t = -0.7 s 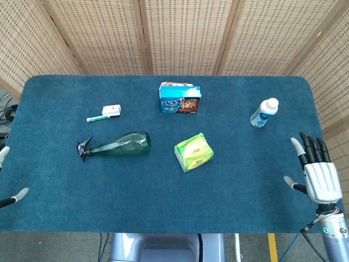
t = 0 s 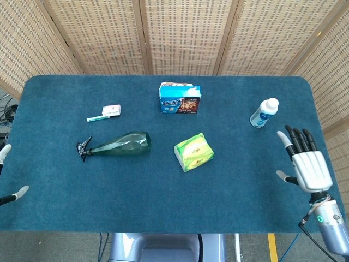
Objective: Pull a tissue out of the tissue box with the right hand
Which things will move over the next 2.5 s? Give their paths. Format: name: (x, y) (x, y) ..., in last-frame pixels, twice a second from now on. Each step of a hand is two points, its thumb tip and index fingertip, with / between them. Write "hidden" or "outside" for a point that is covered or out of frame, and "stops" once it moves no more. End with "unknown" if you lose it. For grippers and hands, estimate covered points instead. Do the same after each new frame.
left robot hand: (28, 187)/(10, 145) (28, 181)/(11, 140) (29, 177)/(13, 136) stops
right robot hand: (277, 171)/(278, 132) (225, 153)/(213, 129) (203, 150)/(193, 134) (199, 149)/(192, 138) (201, 136)/(196, 127) (203, 121)/(201, 112)

